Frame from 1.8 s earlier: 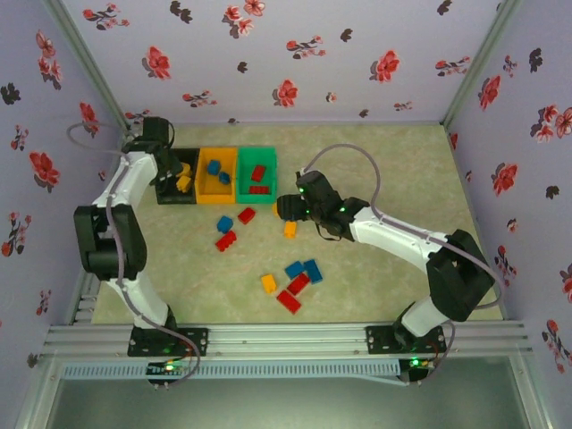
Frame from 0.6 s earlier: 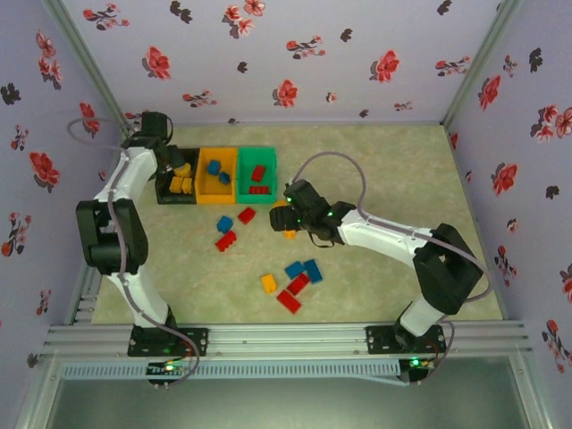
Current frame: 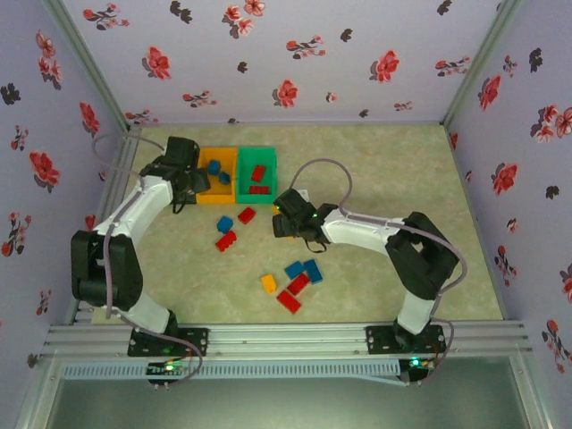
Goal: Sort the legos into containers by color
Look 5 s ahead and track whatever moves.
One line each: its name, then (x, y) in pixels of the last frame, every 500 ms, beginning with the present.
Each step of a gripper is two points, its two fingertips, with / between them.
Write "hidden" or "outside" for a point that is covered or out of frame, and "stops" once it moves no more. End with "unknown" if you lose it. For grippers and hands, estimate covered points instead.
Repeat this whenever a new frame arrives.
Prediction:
robot's left gripper: (180, 188)/(201, 182) (191, 200)/(213, 195) (189, 197)/(211, 191) (188, 197)/(210, 192) (186, 197)/(209, 192) (179, 198)/(202, 192) (177, 199)/(200, 192) (177, 201)/(200, 194) (192, 231)/(215, 222) (219, 271)/(242, 263) (254, 281)/(276, 273)
robot's right gripper: (282, 224)/(306, 221) (280, 216)/(300, 213) (286, 216)/(301, 214) (291, 212)/(302, 210) (288, 199)/(299, 197) (247, 169)/(257, 167) (221, 161)/(232, 160) (213, 163)/(233, 160) (258, 162)/(281, 160) (294, 165)/(318, 165) (311, 171)/(336, 172)

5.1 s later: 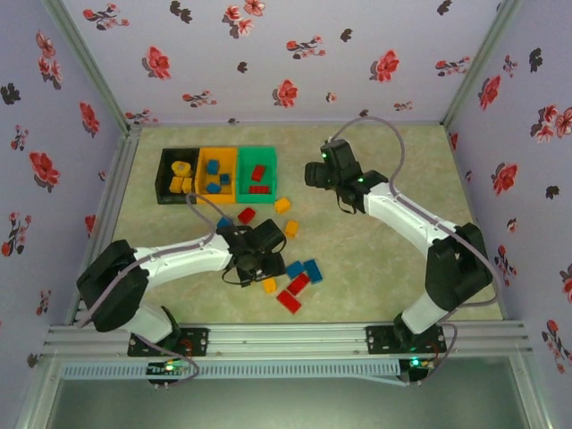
yellow lego brick: (268, 283) (268, 283) (265, 278) (263, 274) hidden hidden (176, 173) hidden hidden hidden hidden
robot's left gripper: (257, 279)/(279, 272) (260, 281)/(279, 275) (266, 283)/(277, 280) (253, 259)/(262, 256) (199, 186)/(208, 182) (168, 164)/(177, 161) (162, 163)/(179, 160) (173, 167)/(192, 163) (189, 188)/(208, 184) stops
robot's right gripper: (313, 171)/(338, 172) (315, 171)/(339, 172) (314, 172)/(337, 173) (313, 172)/(336, 173) (312, 178)/(335, 180) (293, 201)/(316, 199) (289, 207)/(312, 205) (286, 216)/(309, 213) (288, 242)/(310, 238) (311, 267)/(332, 262) (310, 273)/(330, 267)

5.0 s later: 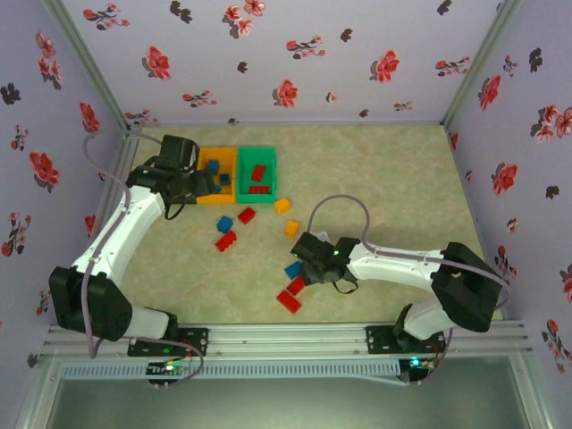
long blue lego brick: hidden hidden hidden hidden hidden (241, 165) (217, 170) hidden hidden (215, 172) (215, 172)
robot's left gripper: (187, 187)/(207, 183) (187, 187)/(207, 183) (187, 188)/(207, 184) (188, 188)/(207, 184) (188, 190)/(207, 186) (187, 196)/(206, 192) (186, 197)/(206, 192) (184, 198)/(206, 194) (199, 201)/(221, 199) (249, 212)/(269, 214) (280, 216)/(300, 219)
robot's right gripper: (310, 273)/(330, 267) (307, 271)/(326, 265) (308, 271)/(324, 267) (316, 270)/(327, 267) (294, 215)/(303, 213) (240, 170)/(247, 168) (212, 155)/(226, 152) (228, 162)/(246, 159) (260, 172)/(280, 168) (318, 176)/(339, 179) (329, 177)/(350, 181)

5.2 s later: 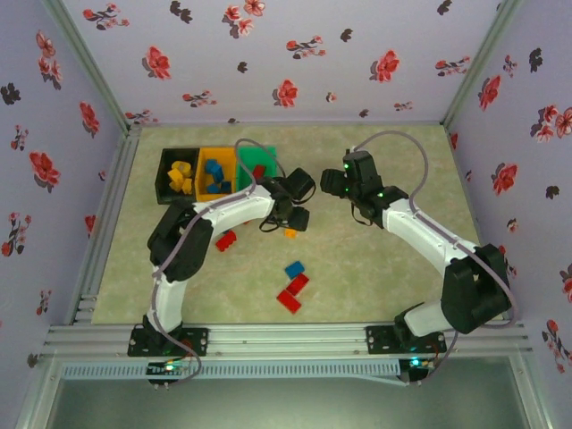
yellow lego brick: (291, 229) (291, 228) (288, 227) hidden (181, 171) (184, 170) (184, 170) hidden hidden hidden hidden
robot's left gripper: (281, 220)/(300, 224) (283, 226)/(296, 228) (279, 217)/(289, 220) (200, 174)/(210, 174) (172, 165)/(181, 162) (172, 161)/(191, 156) (167, 160)/(188, 154) (183, 191)/(205, 186) (182, 199)/(204, 194) stops
robot's right gripper: (329, 177)/(350, 181) (329, 178)/(351, 182) (332, 177)/(353, 180) (334, 178)/(355, 182) (342, 181)/(364, 184) (343, 183)/(365, 187) (328, 193)/(350, 195) (295, 220)/(317, 216) (280, 256)/(303, 245) (283, 273)/(305, 261) (291, 271)/(303, 264)

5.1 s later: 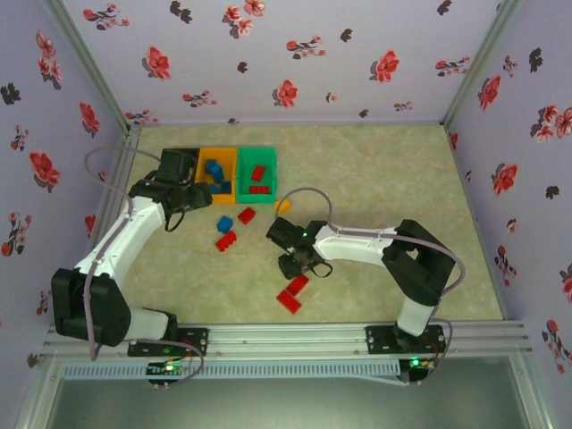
blue lego brick: hidden hidden hidden (214, 173) (212, 178) (209, 184) (209, 184) (209, 184) hidden hidden hidden
robot's left gripper: (183, 201)/(204, 196) (182, 200)/(203, 195) (179, 200)/(200, 194) (175, 201)/(197, 195) (176, 210)/(199, 203) (192, 229)/(215, 224) (210, 236)/(229, 235) (220, 240)/(234, 240) (225, 242)/(232, 242) (230, 222)/(237, 221) (245, 180)/(252, 181)
robot's right gripper: (290, 270)/(303, 262) (257, 217)/(270, 212) (227, 178)/(238, 172) (212, 159)/(225, 152) (218, 163)/(235, 155) (245, 157)/(267, 148) (262, 178)/(284, 170) (265, 178)/(287, 171) (269, 180)/(291, 173) (284, 187)/(306, 182) (294, 198)/(316, 193)

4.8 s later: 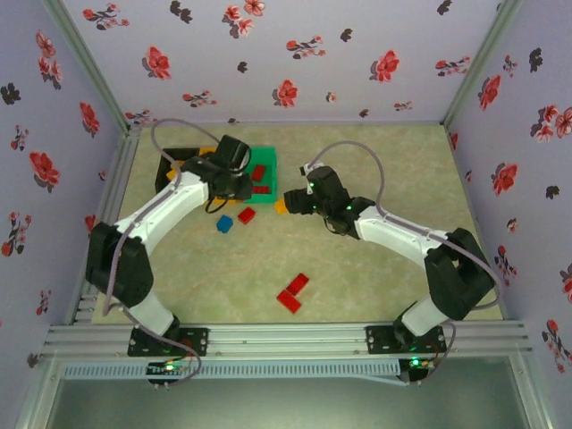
square yellow lego brick: (282, 206) (282, 206) (282, 206) hidden hidden (273, 216) hidden (273, 216) (273, 216) hidden hidden
robot's left gripper: (238, 190)/(246, 191) (241, 158)/(258, 159) (231, 167)/(250, 167) (219, 192)/(239, 191) (217, 196)/(237, 194) (235, 206)/(255, 205) (259, 215)/(277, 218) (264, 210)/(282, 215) (266, 211)/(282, 218) (268, 215)/(277, 219) (237, 176)/(248, 179)
robot's right gripper: (291, 195)/(313, 190) (296, 200)/(318, 195) (288, 213)/(309, 206) (276, 207)/(296, 199) (266, 212)/(283, 203) (271, 222)/(285, 214) (301, 193)/(323, 188) (314, 195)/(339, 191) (316, 195)/(340, 192) (317, 196)/(341, 192) (319, 203)/(341, 200)

